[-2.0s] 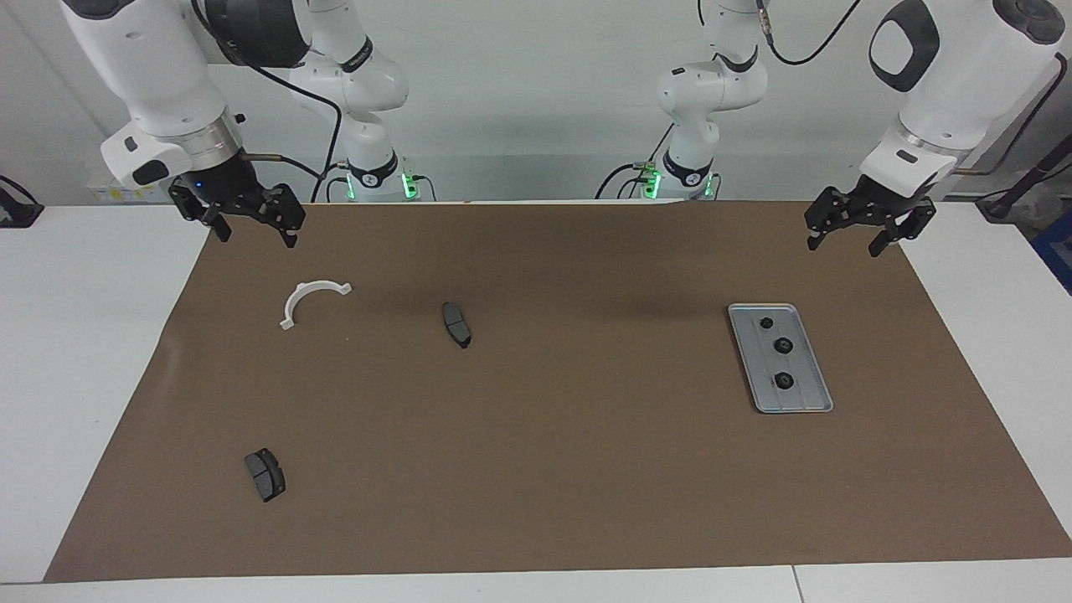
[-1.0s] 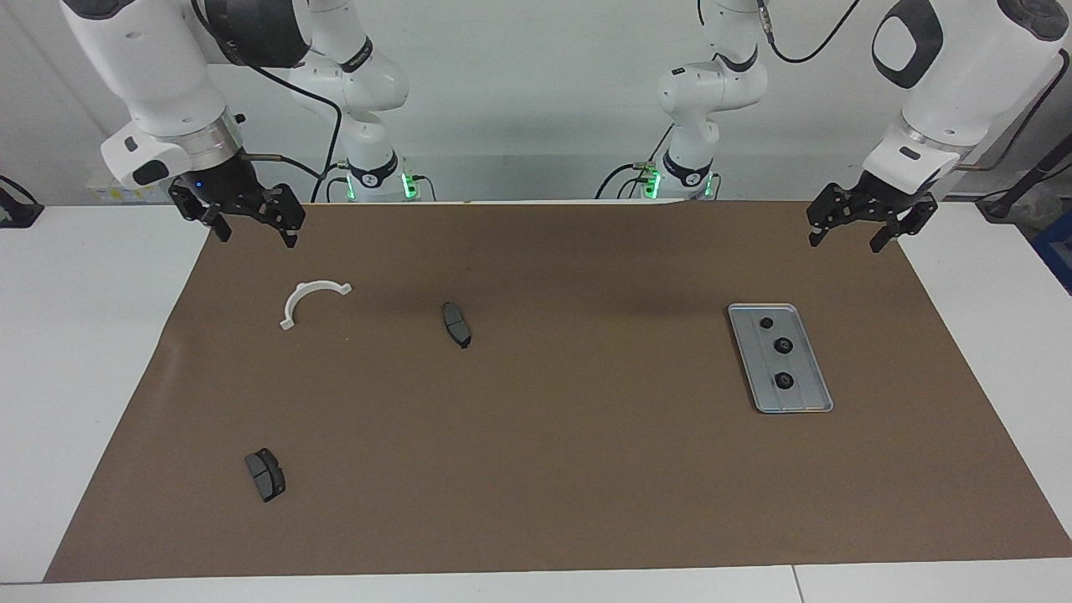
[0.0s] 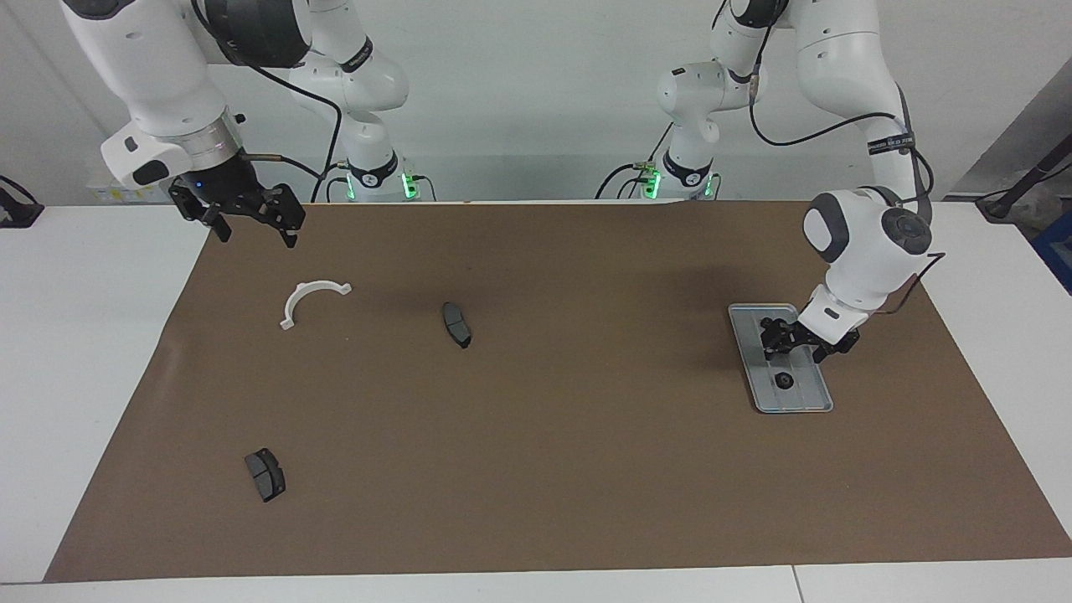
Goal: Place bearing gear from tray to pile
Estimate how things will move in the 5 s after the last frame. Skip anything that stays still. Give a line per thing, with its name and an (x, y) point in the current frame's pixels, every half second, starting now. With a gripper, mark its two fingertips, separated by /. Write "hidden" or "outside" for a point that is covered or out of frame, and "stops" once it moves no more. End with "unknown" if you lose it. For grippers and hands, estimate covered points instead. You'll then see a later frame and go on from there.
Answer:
black bearing gear: (784, 380) (784, 380) (784, 380) (784, 380) (784, 380) (784, 380) (709, 382) (631, 370) (573, 357) stops
robot's left gripper: (770, 365)/(815, 367) (773, 375)/(816, 377) (773, 378)/(804, 379) (772, 379)/(799, 380) (777, 380)/(794, 381) (768, 382)/(785, 383) (704, 383)/(720, 381) (616, 372)/(632, 367) (561, 358)/(582, 354) (591, 373)/(632, 361) (693, 364)/(737, 356)
robot's right gripper: (228, 237)/(289, 243) (228, 237)/(289, 243) (228, 237)/(289, 243) (228, 237)/(289, 242) (228, 237)/(289, 242) (228, 237)/(289, 242) (227, 236)/(288, 242) (225, 235)/(286, 241) (218, 239)/(279, 247) (254, 264)/(313, 267) (357, 313)/(412, 315)

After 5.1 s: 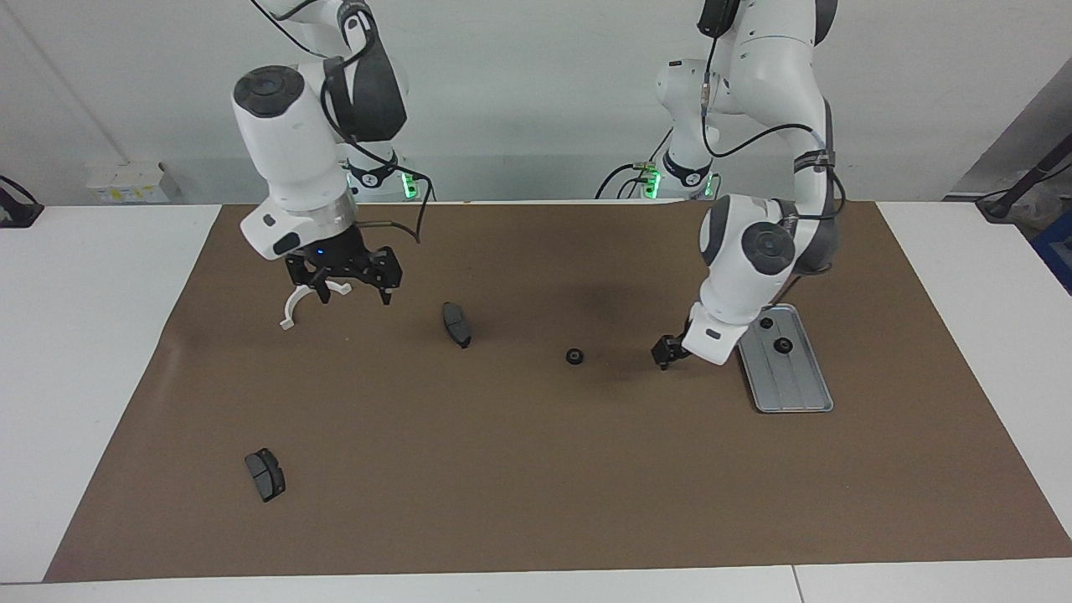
black bearing gear: (574, 357) (574, 357) (574, 357) (574, 357) (574, 357) (574, 357) (574, 357) (565, 361) (530, 373) (418, 375) (341, 385)
black bearing gear: (782, 345) (782, 345) (782, 345) (782, 345) (782, 345) (779, 348) (762, 351) (694, 352) (626, 348) (586, 342) (569, 343)
robot's left gripper: (721, 361)/(765, 356) (777, 353)/(819, 354) (769, 353)/(804, 353) (769, 351)/(795, 350) (774, 350)/(790, 350) (774, 351)/(790, 350) (763, 359)/(779, 357) (690, 359)/(705, 354) (625, 356)/(640, 350) (576, 344)/(591, 340) (557, 344)/(595, 334)
robot's right gripper: (392, 326)/(444, 329) (476, 335)/(526, 339) (531, 352)/(578, 358) (553, 352)/(600, 356) (550, 355)/(595, 360) (556, 358)/(588, 361) (561, 359)/(585, 361) (565, 359)/(582, 361) (526, 375)/(543, 377) (414, 373)/(432, 374) (330, 386)/(348, 386)

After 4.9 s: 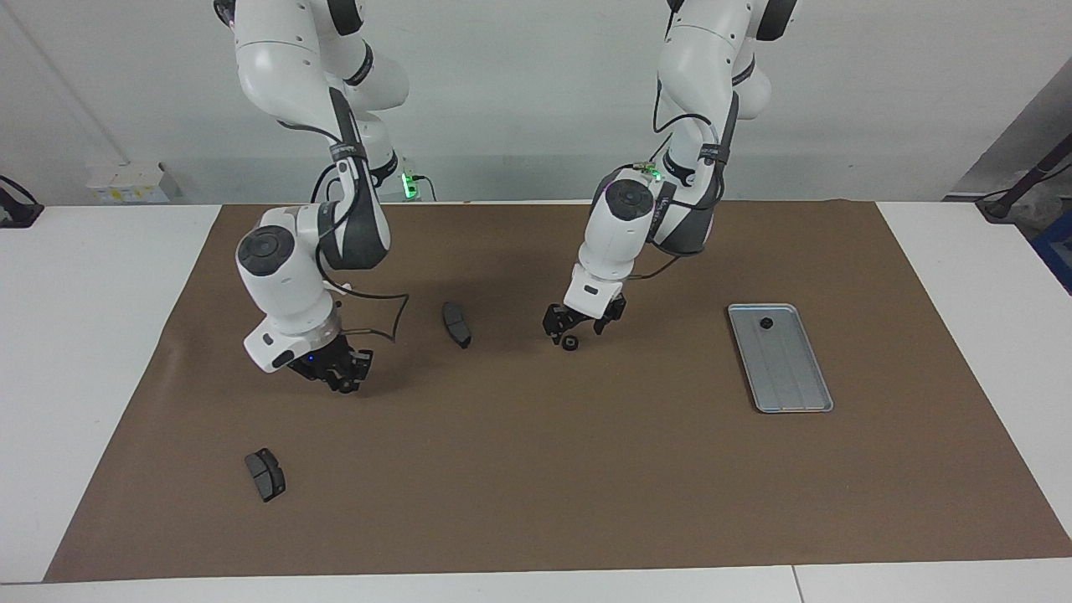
black bearing gear: (345, 385) (324, 384) stops
black bearing gear: (569, 343) (569, 343) (569, 343) (569, 343) (569, 343) (569, 343) (569, 343) (569, 343) (565, 346) (528, 351) (444, 344)
small black bearing gear: (766, 322) (766, 322) hidden (766, 322) (766, 322) (766, 322) (766, 322) (766, 323) (766, 326) (753, 330) (694, 331)
robot's left gripper: (556, 343)/(591, 334) (620, 351)/(659, 339) (724, 335)/(764, 331) (751, 328)/(786, 326) (750, 324)/(780, 323) (754, 326)/(781, 325) (758, 327)/(779, 326) (762, 328)/(775, 327) (763, 328)/(773, 328) (771, 335)/(782, 335) (704, 336)/(715, 334)
robot's right gripper: (342, 386)/(359, 386) (311, 384)/(331, 384) (314, 384)/(363, 384) (418, 369)/(466, 372) (496, 354)/(543, 359) (531, 349)/(575, 352) (548, 347)/(586, 347) (555, 344)/(585, 344) (560, 348)/(576, 348) (523, 358)/(539, 360) (431, 347)/(448, 348)

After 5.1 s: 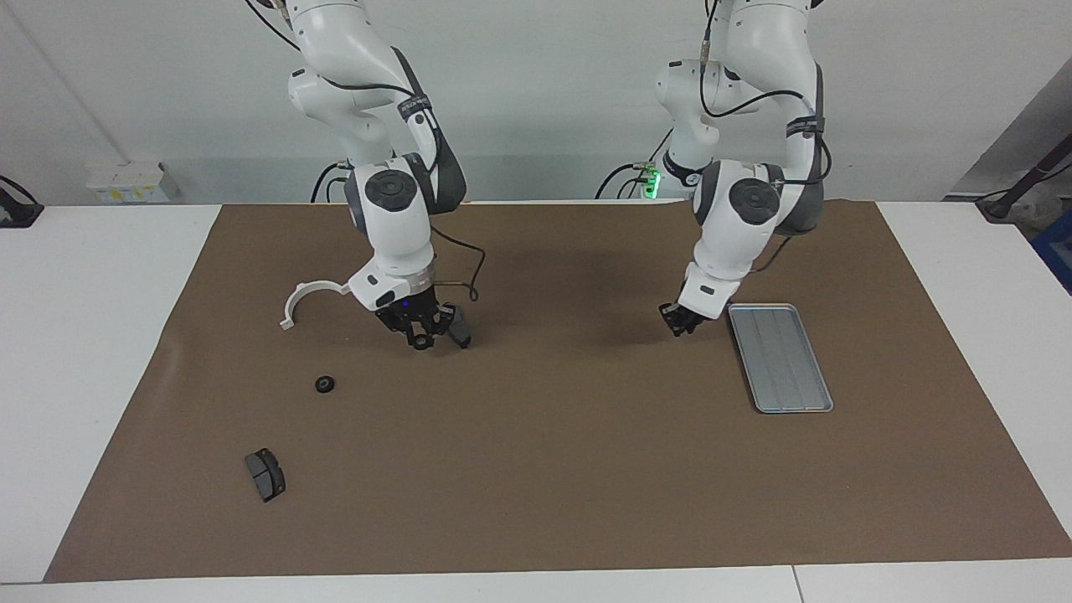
black bearing gear: (420, 342) (387, 331) (380, 326) stops
small black bearing gear: (677, 332) (603, 337) (575, 344) (569, 348) (569, 348) (569, 348) (569, 348) (569, 348) (557, 358) (518, 380) (443, 404)
robot's left gripper: (675, 334)/(686, 332) (586, 340)/(596, 337) (554, 342)/(590, 333) (647, 336)/(689, 323) (784, 303)/(833, 299) (851, 291)/(907, 291) (836, 273)/(893, 275) (814, 259)/(870, 262) stops
robot's right gripper: (412, 342)/(429, 343) (373, 331)/(390, 331) (363, 324)/(390, 322) (381, 320)/(428, 319) (465, 329)/(512, 329) (527, 346)/(572, 346) (549, 352)/(584, 350) (555, 351)/(581, 349) (558, 354)/(570, 354) (477, 399)/(489, 401) (382, 414)/(394, 415)

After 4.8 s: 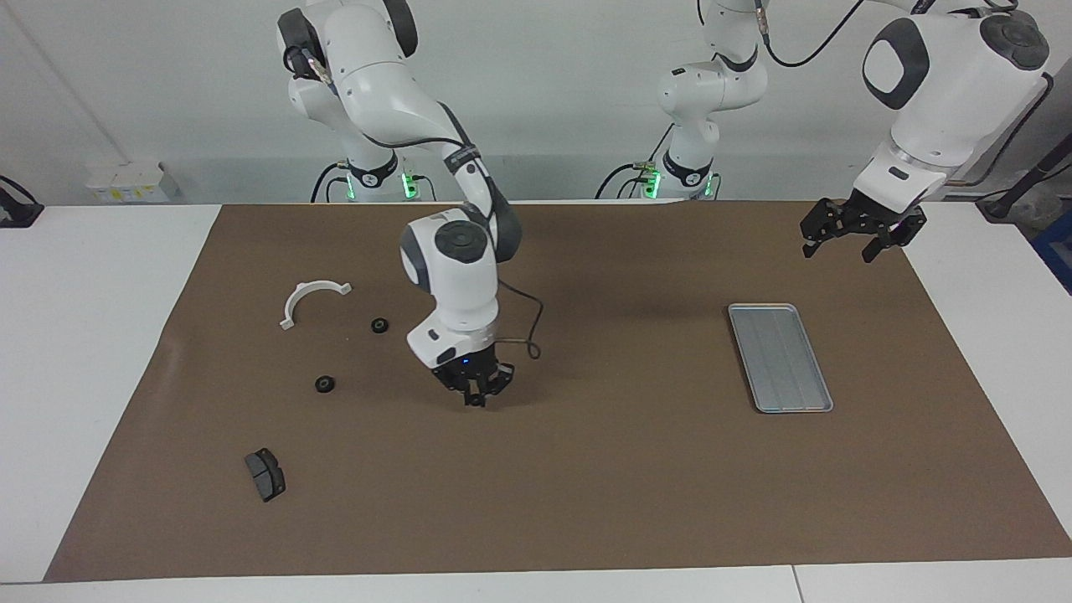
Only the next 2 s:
small black bearing gear: (474, 400) (388, 410) stops
robot's left gripper: (812, 255)/(866, 256) (809, 255)/(863, 256) (790, 255)/(845, 257) stops
robot's right gripper: (398, 414)/(410, 415) (369, 410)/(394, 412) (320, 381)/(372, 387) (294, 303)/(349, 310) (232, 244)/(291, 252)

